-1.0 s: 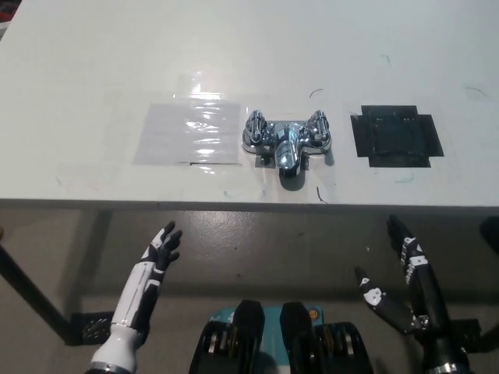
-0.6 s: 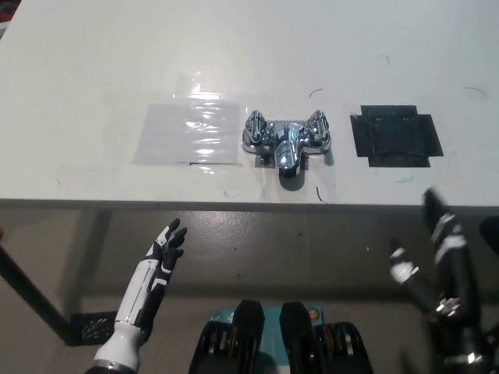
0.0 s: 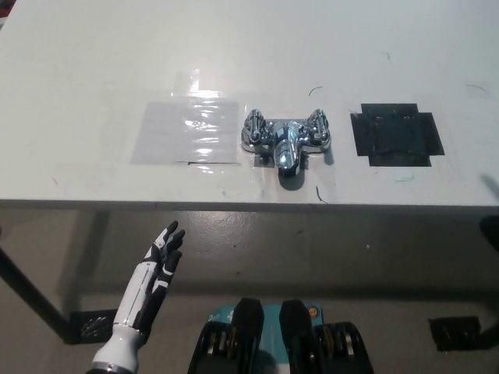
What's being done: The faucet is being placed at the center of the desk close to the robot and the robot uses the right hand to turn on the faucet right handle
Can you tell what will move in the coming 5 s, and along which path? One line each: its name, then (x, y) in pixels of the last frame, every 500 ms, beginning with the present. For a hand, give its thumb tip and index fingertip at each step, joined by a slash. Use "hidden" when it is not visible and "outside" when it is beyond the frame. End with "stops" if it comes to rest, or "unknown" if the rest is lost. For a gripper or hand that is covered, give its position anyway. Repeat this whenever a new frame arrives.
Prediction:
chrome faucet lever handle: (320, 126) (320, 126) (320, 126) (320, 126) (320, 126) (320, 126) (320, 126) (321, 126) (322, 125) (326, 124) (333, 120)
left robot hand: (179, 253)/(175, 222) (179, 254)/(175, 224) (180, 257)/(176, 225) (180, 262)/(178, 231) (182, 263)/(178, 233) (182, 255)/(179, 224) (181, 250)/(178, 220) (179, 249)/(176, 218) (177, 246)/(174, 216) stops
right robot hand: outside outside (324, 30)/(331, 0) (313, 82)/(312, 21) (316, 117)/(316, 55) (320, 120)/(313, 64) (318, 124)/(311, 68) (315, 133)/(313, 78) (312, 135)/(321, 87) (319, 127)/(334, 86) (330, 125)/(343, 88)

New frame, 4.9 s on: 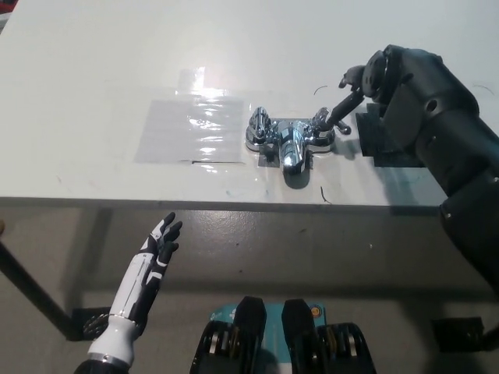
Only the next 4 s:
chrome faucet lever handle: (331, 122) (338, 115) (339, 112) stops
left robot hand: (176, 245)/(173, 213) (176, 243)/(172, 211) (176, 243)/(172, 211) (176, 244)/(172, 212) (176, 246)/(172, 213) (176, 247)/(173, 214) (178, 244)/(174, 212) (178, 238)/(173, 206) (176, 233)/(170, 200)
right robot hand: (327, 126)/(341, 87) (338, 124)/(351, 88) (355, 115)/(377, 74) (420, 71)/(436, 42) (435, 19)/(460, 4) (417, 102)/(445, 32) (418, 166)/(449, 92) (414, 223)/(448, 141) (397, 259)/(428, 194)

